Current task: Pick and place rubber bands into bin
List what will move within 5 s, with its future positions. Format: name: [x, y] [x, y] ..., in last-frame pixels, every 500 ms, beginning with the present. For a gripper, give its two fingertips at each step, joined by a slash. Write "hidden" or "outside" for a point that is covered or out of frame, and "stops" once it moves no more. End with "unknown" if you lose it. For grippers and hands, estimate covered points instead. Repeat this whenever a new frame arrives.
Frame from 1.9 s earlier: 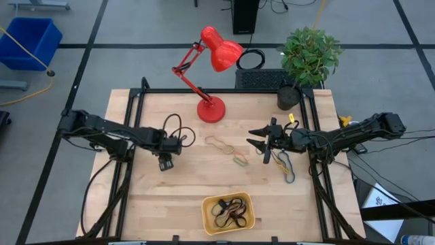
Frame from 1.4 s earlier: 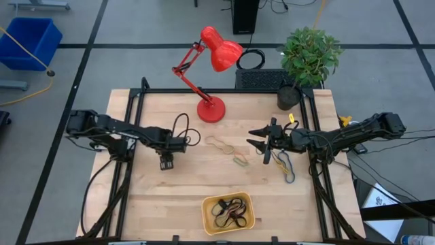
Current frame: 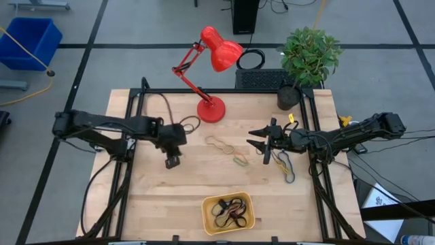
robot's left gripper: [181, 155]/[181, 155] [207, 165]/[207, 165] [223, 192]/[223, 192] [227, 208]/[227, 208] [224, 210]/[225, 211] [225, 209]/[225, 213] [224, 195]/[223, 204] [205, 159]/[204, 169] [199, 148]/[198, 157] [202, 148]/[202, 156] [203, 148]/[202, 156]
robot's right gripper: [247, 139]/[248, 133] [247, 140]/[248, 133] [247, 142]/[249, 135] [248, 144]/[250, 137] [248, 144]/[250, 137] [248, 144]/[250, 137] [251, 145]/[252, 137] [270, 146]/[272, 139] [274, 160]/[278, 154] [276, 166]/[280, 160] [276, 165]/[278, 161]

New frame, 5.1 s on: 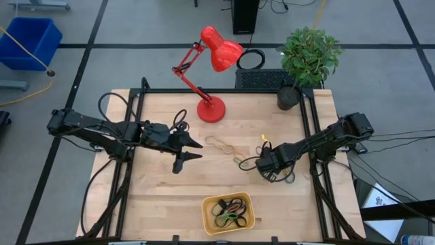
yellow rubber band: [281, 163] [281, 164] [282, 164] hidden hidden hidden hidden hidden [231, 207] [227, 207] [223, 206]
robot's right gripper: [276, 165]/[278, 162] [278, 165]/[279, 162] [279, 163]/[279, 163] [278, 162]/[278, 162] [269, 157]/[269, 157] [253, 151]/[253, 151] [245, 153]/[245, 153] [232, 181]/[232, 181] [231, 201]/[231, 201] [227, 202]/[227, 202] [224, 204]/[224, 202]

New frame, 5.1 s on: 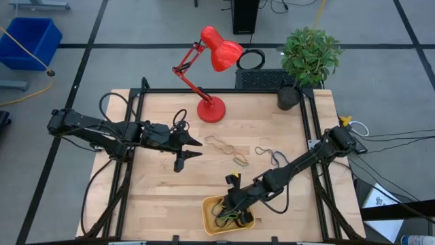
blue rubber band: [283, 166] [283, 166] [283, 166] [283, 166] [283, 166] [283, 166] [283, 166] [283, 166] [262, 157] [257, 152] [250, 163]
robot's right gripper: [225, 206]/[224, 202] [231, 205]/[228, 197] [253, 181]/[252, 173] [274, 146]/[278, 143] [284, 155]/[288, 153] [284, 159]/[287, 157] [285, 162]/[285, 162] [282, 158]/[282, 158] [261, 154]/[261, 154] [258, 143]/[258, 143] [244, 151]/[244, 151]

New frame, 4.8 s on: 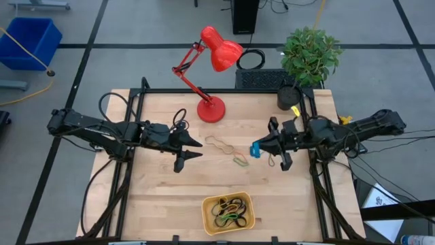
blue rubber band: [255, 150] [242, 182] [232, 206] [228, 213] [228, 209] [232, 204] stops
robot's right gripper: [253, 144]/[253, 144] [232, 173]/[232, 173] [228, 202]/[228, 202] [227, 206]/[227, 205] [227, 207]/[227, 204] [233, 193]/[231, 183] [254, 152]/[257, 144] [268, 151]/[272, 146] [267, 155]/[271, 151] [268, 156]/[272, 152] [270, 152]/[270, 152]

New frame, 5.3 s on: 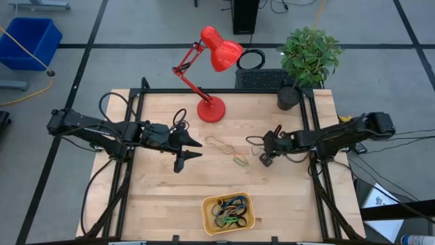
gray rubber band: [260, 153] [243, 144] [247, 163] [237, 197] [233, 202] [229, 206] stops
robot's right gripper: [264, 151]/[265, 151] [248, 144]/[248, 143] [247, 159]/[247, 159] [236, 190]/[236, 190] [232, 198]/[232, 198] [236, 207]/[236, 206] [231, 197]/[230, 190] [242, 168]/[242, 160] [247, 168]/[247, 161] [250, 166]/[250, 161] [248, 167]/[247, 163]

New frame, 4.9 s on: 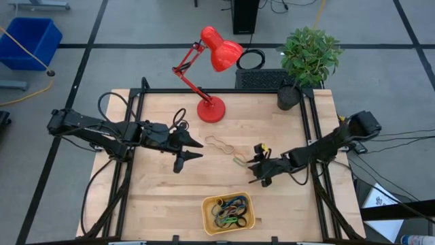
light green rubber band: [241, 162] [241, 162] [241, 162] [241, 162] [241, 162] [240, 159] [239, 151] [232, 159] [224, 203] [226, 220] [223, 220]
robot's right gripper: [248, 167]/[247, 162] [248, 164]/[247, 161] [248, 166]/[247, 162] [248, 164]/[247, 161] [248, 164]/[247, 162] [247, 163]/[247, 163] [240, 156]/[240, 156] [233, 163]/[233, 163] [229, 208]/[229, 208] [231, 232]/[231, 232] [227, 226]/[227, 226]

